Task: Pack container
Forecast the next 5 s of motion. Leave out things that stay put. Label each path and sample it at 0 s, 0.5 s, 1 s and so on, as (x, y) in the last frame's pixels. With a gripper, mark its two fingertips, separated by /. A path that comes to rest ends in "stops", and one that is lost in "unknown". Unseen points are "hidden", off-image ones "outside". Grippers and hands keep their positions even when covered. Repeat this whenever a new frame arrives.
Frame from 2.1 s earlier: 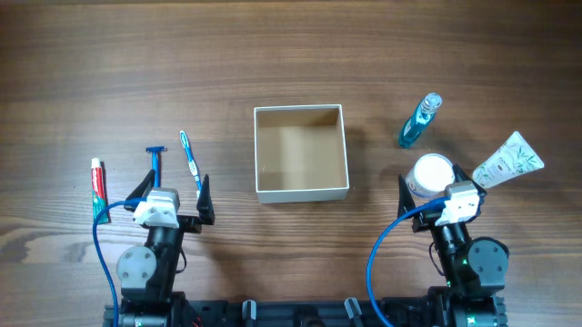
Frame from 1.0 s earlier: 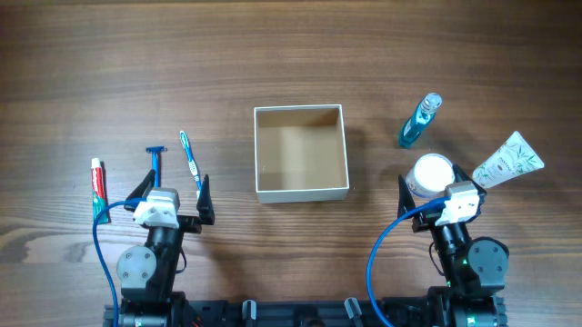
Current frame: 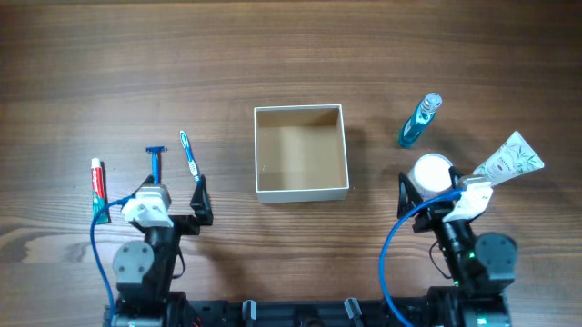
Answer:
round white jar: (429, 175) (429, 175) (429, 175) (429, 175) (429, 175) (428, 176) (428, 187) (408, 152) hidden hidden (279, 133)
robot's left gripper: (153, 177)/(201, 177) (132, 154)/(185, 147) (149, 155)/(199, 149) (149, 155)/(199, 148) (149, 155)/(199, 148) (149, 155)/(199, 148) (149, 155)/(199, 148) (149, 155)/(199, 148) (149, 158)/(199, 151) (146, 163)/(196, 155) (146, 163)/(196, 155)
robot's right gripper: (403, 175)/(448, 168) (420, 152)/(470, 156) (422, 151)/(470, 166) (418, 153)/(462, 170) (412, 161)/(453, 174) (413, 168)/(445, 178) (414, 179)/(445, 190) (403, 144)/(441, 145) (300, 114)/(335, 97) (267, 131)/(297, 114) (263, 131)/(292, 114)

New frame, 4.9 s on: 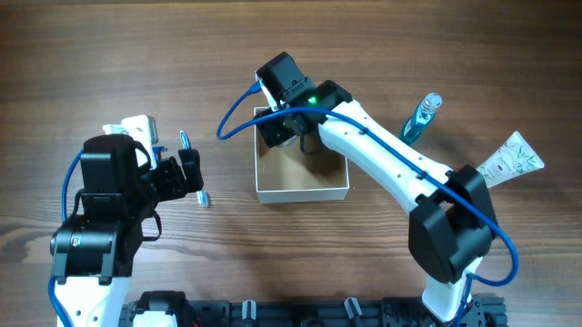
blue mouthwash bottle: (419, 121) (419, 121) (419, 121) (419, 121) (419, 121) (419, 121) (420, 121) (421, 122) (419, 120) (409, 117) (360, 109)
robot's right gripper: (262, 129)/(291, 112) (256, 129)/(292, 108) (294, 129)/(312, 123) (417, 67)/(467, 84) (419, 85)/(463, 106) (405, 105)/(445, 123) (407, 112)/(438, 127) (410, 108)/(433, 120) (415, 111)/(430, 118) (415, 111)/(429, 118) (377, 96)/(395, 93)

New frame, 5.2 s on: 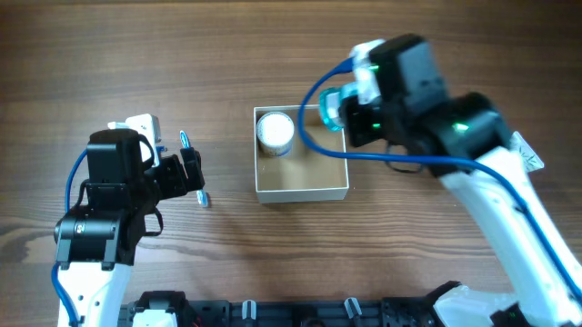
blue mouthwash bottle: (340, 105) (317, 122) (311, 128) stops
white leaf-patterned tube: (507, 162) (507, 162) (507, 162) (507, 162) (507, 162) (507, 162) (507, 162) (506, 163) (503, 165) (494, 157) (476, 138)
robot's right gripper: (340, 113)/(357, 106) (312, 123)/(327, 116) (305, 124)/(320, 119) (295, 128)/(326, 120) (319, 105)/(362, 96) (520, 105)/(577, 131) (502, 130)/(555, 147) (489, 148)/(531, 160) (503, 153)/(516, 156) (507, 154)/(511, 155) (485, 128)/(490, 129)

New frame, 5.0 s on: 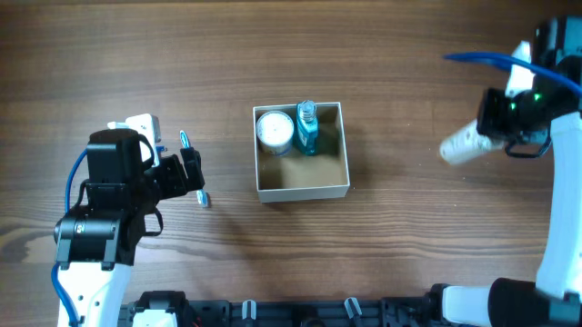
white leaf-patterned tube: (476, 138) (353, 100) (347, 100) (346, 100) (337, 101) (334, 106) (332, 110) (330, 113) stops
robot's left gripper: (148, 165)/(197, 157) (148, 165)/(197, 157) (148, 165)/(197, 157) (148, 165)/(197, 157) (148, 165)/(197, 157) (148, 167)/(197, 158) (148, 167)/(197, 159) (148, 167)/(197, 159) (148, 166)/(197, 158) (153, 164)/(201, 148) (175, 163)/(218, 149)
robot's right gripper: (485, 128)/(490, 129) (367, 86)/(371, 86) (349, 83)/(353, 82) (347, 81)/(351, 80) (340, 83)/(345, 82) (338, 85)/(342, 84) (331, 91)/(335, 90) (319, 94)/(347, 88) (462, 49)/(519, 72) (421, 168)/(468, 187) (420, 174)/(467, 191)

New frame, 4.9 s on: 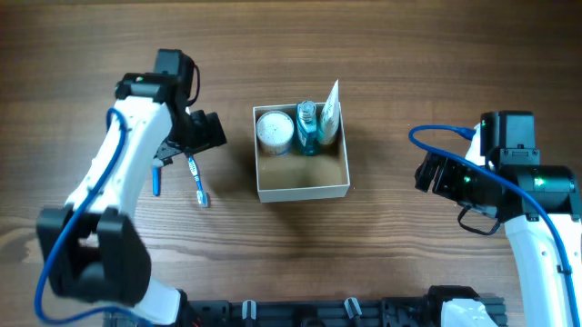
blue and white toothbrush: (194, 169) (194, 169) (194, 169) (198, 169) (202, 165) (201, 152) hidden hidden (301, 174) stops
robot's left gripper: (172, 159)/(217, 144) (177, 164)/(218, 150) (183, 167)/(223, 155) (195, 167)/(212, 162) (202, 167)/(206, 166) (200, 149)/(201, 148) (296, 129)/(297, 131) (312, 154)/(312, 154) (299, 152)/(311, 175) (127, 119)/(176, 113) (150, 177)/(183, 165)
robot's right gripper: (419, 174)/(465, 192) (421, 174)/(467, 191) (421, 174)/(467, 191) (421, 175)/(467, 191) (421, 175)/(467, 191) (421, 173)/(467, 189) (475, 165)/(510, 200) (473, 164)/(508, 199) (473, 163)/(509, 198) (474, 160)/(510, 194) (474, 160)/(511, 193)

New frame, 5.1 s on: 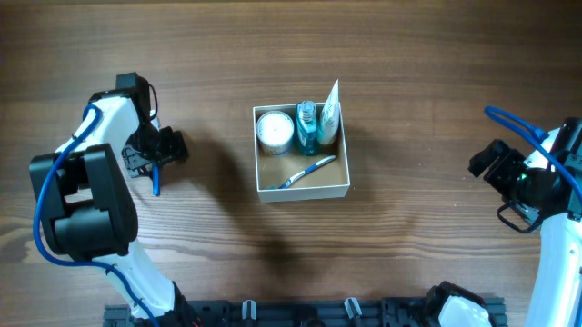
blue razor: (156, 170) (164, 167) (167, 166) hidden hidden (302, 179) stops
red and green toothpaste tube: hidden hidden hidden (99, 192) (99, 192) (99, 192) (99, 192) (100, 192) (107, 189) (114, 168) (119, 153)
robot's left gripper: (151, 174)/(184, 162) (166, 168)/(171, 167) (187, 134)/(188, 134) (298, 160)/(298, 161) (289, 157)/(300, 176) (98, 121)/(147, 119) (79, 180)/(112, 158) (94, 192)/(124, 171) (104, 191)/(118, 181) (112, 185)/(112, 185) (181, 106)/(182, 106)

